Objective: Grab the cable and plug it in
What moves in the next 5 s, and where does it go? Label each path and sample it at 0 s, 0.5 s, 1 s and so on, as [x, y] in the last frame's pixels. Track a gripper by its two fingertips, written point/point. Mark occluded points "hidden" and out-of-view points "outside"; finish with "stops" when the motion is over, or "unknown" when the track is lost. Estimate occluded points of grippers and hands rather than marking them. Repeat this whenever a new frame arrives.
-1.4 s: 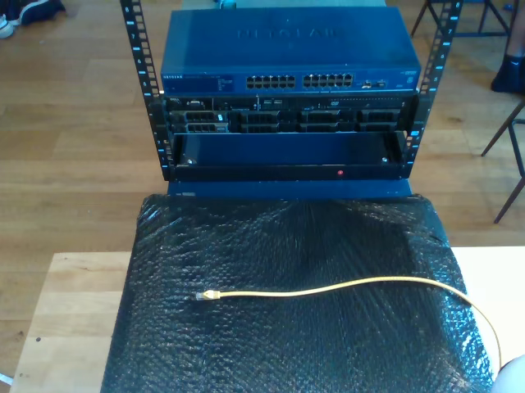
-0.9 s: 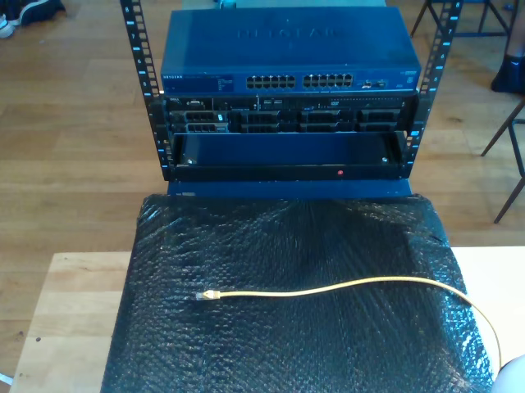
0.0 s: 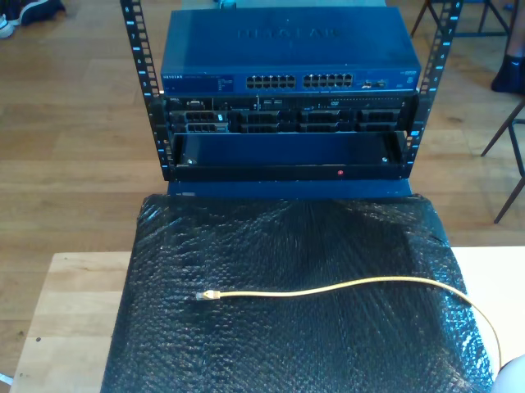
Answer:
robot's left gripper: outside outside outside outside outside outside outside outside outside outside [18, 337]/outside

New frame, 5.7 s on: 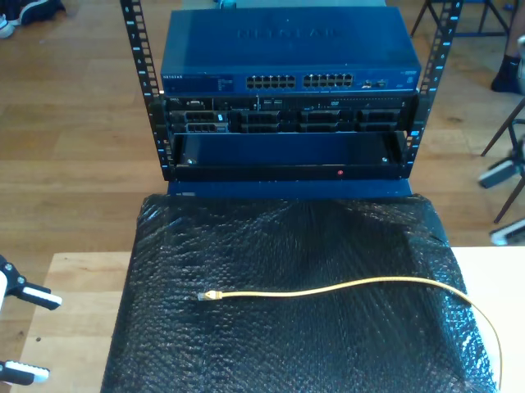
robot's left gripper: [49, 307]/[34, 372] [44, 288]/[38, 348] [52, 302]/[49, 361] [54, 309]/[53, 366] [55, 311]/[53, 367] stops
robot's right gripper: [511, 241]/[499, 187] [421, 228]/[414, 175] [366, 244]/[362, 194] [299, 268]/[294, 219] [270, 273]/[268, 225] [232, 301]/[229, 256] [235, 317]/[232, 273] [231, 311]/[228, 272] [230, 310]/[228, 278] [227, 308]/[225, 281] [228, 306]/[226, 282]

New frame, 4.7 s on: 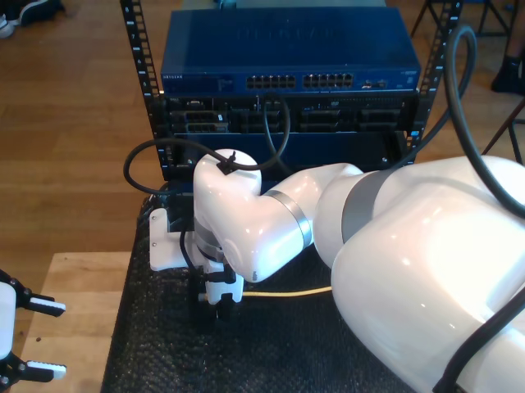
yellow ethernet cable: [379, 280] [379, 280] [379, 280] [379, 280] [379, 280] [379, 280] [379, 279] [382, 273] [390, 269] [405, 272] [417, 275]
robot's left gripper: [56, 313]/[54, 368] [56, 313]/[54, 368] [56, 312]/[54, 367] [56, 312]/[53, 367] [56, 312]/[53, 367] [56, 312]/[53, 367] [56, 311]/[53, 367] [56, 311]/[53, 366] [57, 299]/[57, 353] [95, 283]/[93, 334] [130, 255]/[128, 304]
robot's right gripper: [228, 307]/[226, 281] [229, 304]/[227, 283] [236, 297]/[235, 277] [235, 296]/[234, 275] [228, 300]/[226, 278] [228, 299]/[226, 284] [228, 297]/[227, 290] [228, 287]/[228, 280] [240, 267]/[239, 260] [283, 249]/[282, 242] [302, 243]/[301, 236]

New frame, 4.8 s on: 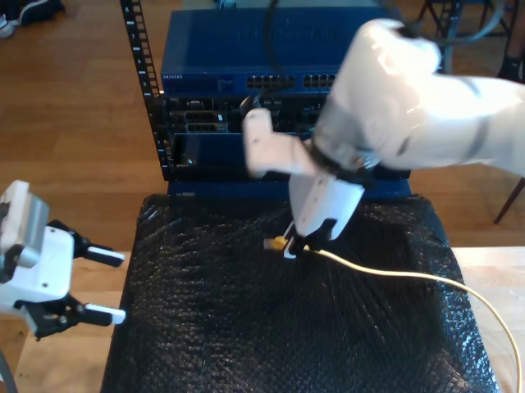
yellow ethernet cable: [413, 275] [422, 274] [430, 273] [435, 273] [430, 273] [416, 265] [415, 263] [414, 264] [412, 262] [411, 260] [407, 256]
robot's left gripper: [113, 264]/[112, 314] [160, 244]/[156, 293] [204, 228]/[197, 275] [232, 210]/[225, 259] [275, 207]/[267, 256] [280, 191]/[276, 238] [284, 174]/[282, 222] [284, 147]/[282, 197] [289, 148]/[285, 198] [293, 151]/[289, 202] [293, 155]/[290, 201]
robot's right gripper: [295, 251]/[294, 244] [306, 236]/[305, 228] [331, 238]/[330, 230] [357, 234]/[355, 226] [351, 226]/[350, 217] [345, 210]/[344, 202] [344, 205]/[344, 197] [343, 209]/[342, 201] [338, 204]/[337, 196] [335, 197]/[335, 189] [331, 193]/[331, 186]

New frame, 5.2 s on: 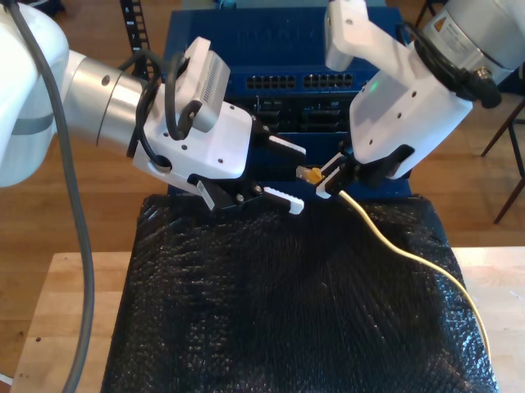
robot's left gripper: [294, 158]/[290, 204] [294, 166]/[292, 199] [296, 176]/[296, 187] [297, 182]/[296, 192] [297, 183]/[296, 192] [297, 183]/[297, 191] [296, 186]/[296, 192] [295, 184]/[295, 190] [301, 186]/[301, 191] [289, 179]/[288, 183] [281, 181]/[280, 184]
robot's right gripper: [329, 189]/[329, 182] [321, 190]/[321, 183] [321, 191]/[321, 184] [321, 191]/[321, 183] [321, 191]/[321, 183] [321, 191]/[321, 183] [323, 204]/[321, 166] [334, 194]/[328, 144] [342, 185]/[330, 124] [350, 186]/[331, 119] [361, 200]/[339, 127]

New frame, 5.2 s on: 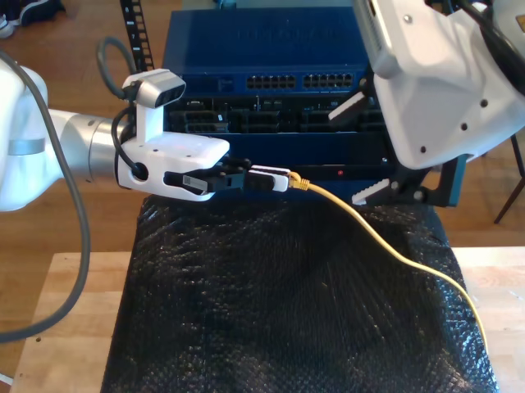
yellow ethernet cable: [395, 253] [396, 243] [395, 235] [395, 233] [395, 234] [395, 235] stops
robot's left gripper: [280, 184]/[278, 186] [282, 179]/[280, 181] [277, 170]/[274, 172] [264, 163]/[260, 164] [261, 159]/[256, 159] [259, 159]/[254, 160] [259, 162]/[254, 162] [259, 163]/[254, 163] [258, 161]/[253, 161] [255, 156]/[249, 156] [252, 153]/[246, 153]
robot's right gripper: [364, 196]/[344, 120] [368, 187]/[349, 106] [347, 192]/[331, 107] [330, 185]/[316, 98] [314, 200]/[297, 116] [304, 192]/[289, 112] [293, 193]/[277, 112] [287, 188]/[272, 105] [283, 189]/[268, 106] [284, 189]/[269, 107] [283, 191]/[269, 111]

